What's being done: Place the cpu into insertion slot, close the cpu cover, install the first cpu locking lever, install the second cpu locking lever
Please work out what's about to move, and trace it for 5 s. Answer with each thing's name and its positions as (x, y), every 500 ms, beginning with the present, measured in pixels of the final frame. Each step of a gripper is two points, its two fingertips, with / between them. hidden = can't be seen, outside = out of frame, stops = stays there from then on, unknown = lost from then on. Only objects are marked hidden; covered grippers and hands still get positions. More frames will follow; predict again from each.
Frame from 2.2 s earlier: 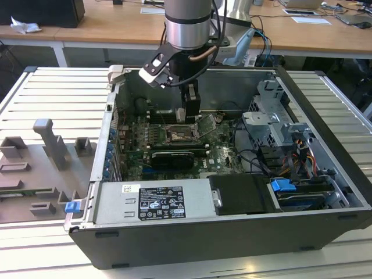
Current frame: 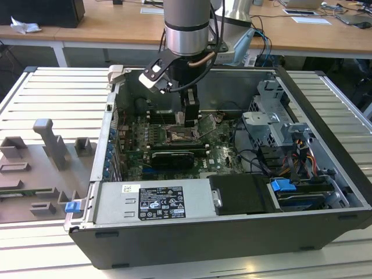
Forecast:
square CPU chip: (185, 119) (185, 120) (184, 121) (184, 122) (184, 123) (183, 124) (182, 125) (182, 126) stops
gripper: (189, 127)/(187, 114) (189, 129)/(186, 117) (189, 130)/(186, 118) (189, 131)/(186, 118) (188, 132)/(186, 119) (187, 133)/(185, 120) (186, 134)/(184, 121) stops

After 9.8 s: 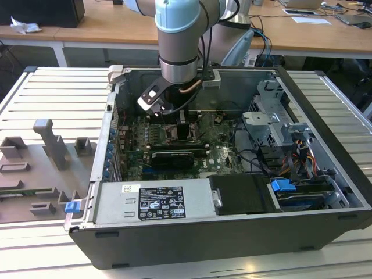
gripper: (183, 141)/(181, 128) (183, 140)/(181, 129) (183, 140)/(181, 129) (183, 140)/(181, 129) (183, 140)/(181, 129) (183, 140)/(181, 126) (183, 138)/(181, 125) (183, 135)/(182, 128) (182, 131)/(182, 131) stops

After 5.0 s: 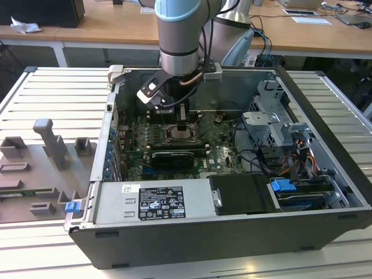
gripper: (182, 130)/(182, 130) (182, 130)/(182, 129) (183, 129)/(183, 129) (184, 128)/(184, 128) (185, 128)/(185, 127) (186, 124)/(186, 124) (186, 121)/(186, 121) (186, 121)/(186, 121) (187, 120)/(187, 119) (191, 119)/(191, 119) (192, 119)/(192, 119)

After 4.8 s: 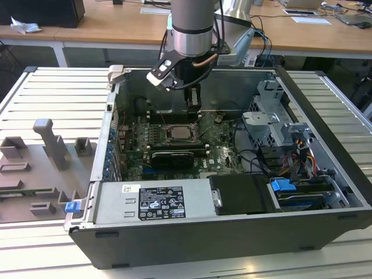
gripper: (191, 119)/(191, 119) (192, 119)/(192, 119) (192, 118)/(192, 118) (192, 116)/(192, 116) (193, 112)/(193, 112) (200, 113)/(200, 112) (206, 114)/(206, 113) (208, 115)/(208, 115) (209, 115)/(209, 115) stops

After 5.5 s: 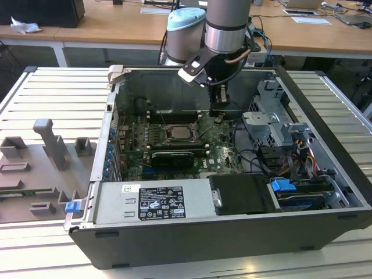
metal CPU cover frame: (205, 126) (205, 126) (205, 126) (205, 125) (204, 125) (202, 124) (201, 123) (200, 123) stops

